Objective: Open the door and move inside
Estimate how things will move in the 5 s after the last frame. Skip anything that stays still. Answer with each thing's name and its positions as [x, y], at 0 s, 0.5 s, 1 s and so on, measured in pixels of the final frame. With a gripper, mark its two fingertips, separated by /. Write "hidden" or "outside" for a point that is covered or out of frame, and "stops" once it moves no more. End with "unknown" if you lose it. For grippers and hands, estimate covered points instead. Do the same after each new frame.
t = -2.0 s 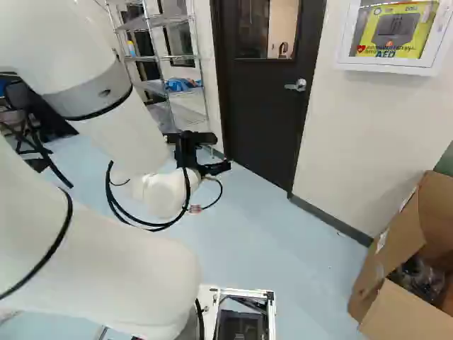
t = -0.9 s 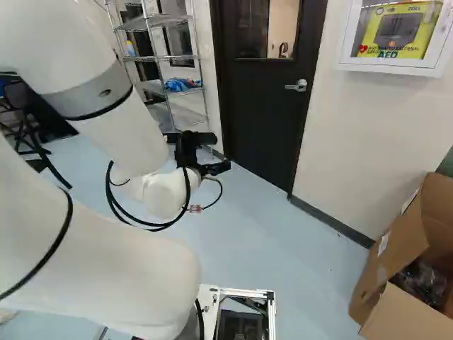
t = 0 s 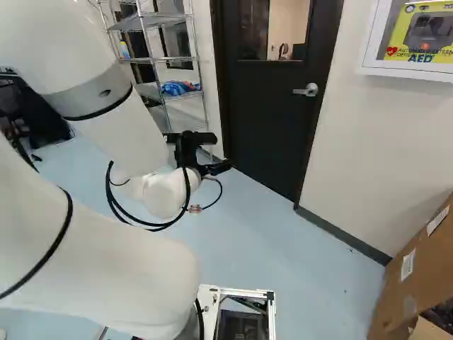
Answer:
dark door with window: [271, 89] [260, 92] [240, 94] [222, 96] [201, 98] [177, 101] [153, 103] [139, 106] [142, 108] [146, 109] [147, 109]

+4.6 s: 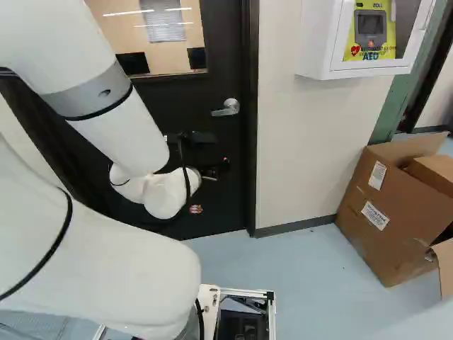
black robot gripper: [197, 159]/[226, 159] [198, 154]/[226, 154] [198, 148]/[226, 148] [199, 137]/[226, 137] [199, 127]/[226, 126] [199, 116]/[224, 115] [198, 106]/[222, 104] [196, 99]/[219, 95] [196, 96]/[218, 93] [198, 102]/[219, 99] [200, 109]/[220, 106]

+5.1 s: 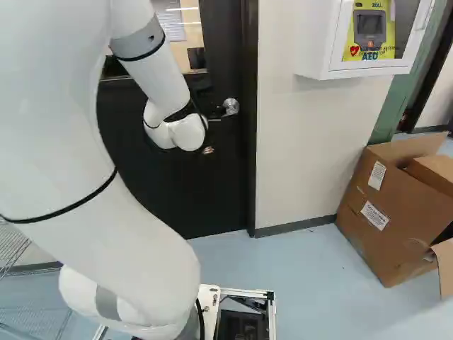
black robot gripper: [201, 110]/[220, 107] [203, 118]/[221, 115] [204, 125]/[222, 123] [205, 131]/[223, 129] [207, 133]/[224, 132] [207, 131]/[223, 130] [205, 127]/[221, 126] [202, 126]/[217, 124] [200, 125]/[214, 124] [197, 124]/[211, 123] [194, 123]/[208, 122]

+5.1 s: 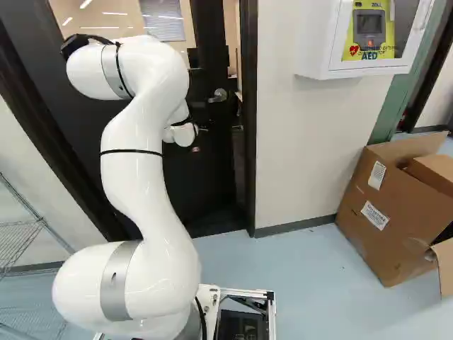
black robot gripper: [193, 123]/[207, 122] [190, 122]/[204, 121] [187, 122]/[200, 121] [187, 122]/[200, 121] [187, 123]/[200, 122] [188, 124]/[202, 123] [190, 126]/[205, 126] [191, 128]/[208, 128] [192, 132]/[210, 132] [193, 137]/[212, 137] [193, 141]/[215, 141]

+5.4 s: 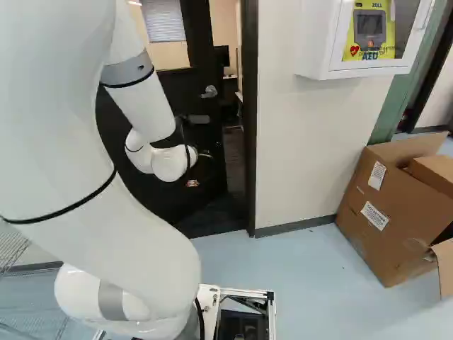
dark door with window: [136, 99] [136, 99] [136, 99] [135, 99] [136, 100] [138, 102] [141, 104] [148, 107] [159, 110] [163, 114] [164, 116]
black robot gripper: [194, 144]/[217, 144] [196, 150]/[222, 150] [198, 153]/[225, 153] stops

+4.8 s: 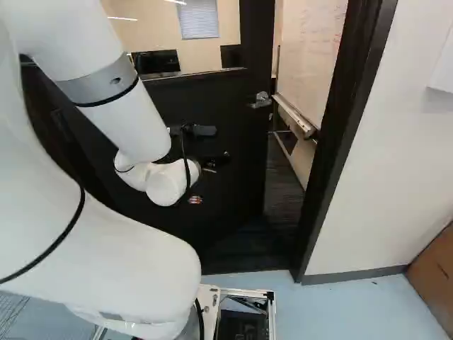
dark door with window: [164, 115] [164, 116] [164, 116] [164, 116] [164, 116] [164, 116] [163, 115] [159, 113] [155, 111] [150, 109] [146, 108]
black robot gripper: [198, 153]/[226, 153] [198, 153]/[226, 153] [198, 152]/[224, 152] [198, 149]/[223, 150] [197, 147]/[221, 148] [196, 144]/[218, 146] [193, 143]/[214, 144] [188, 141]/[208, 143] [183, 139]/[203, 141] [180, 136]/[199, 139] [177, 135]/[195, 137]

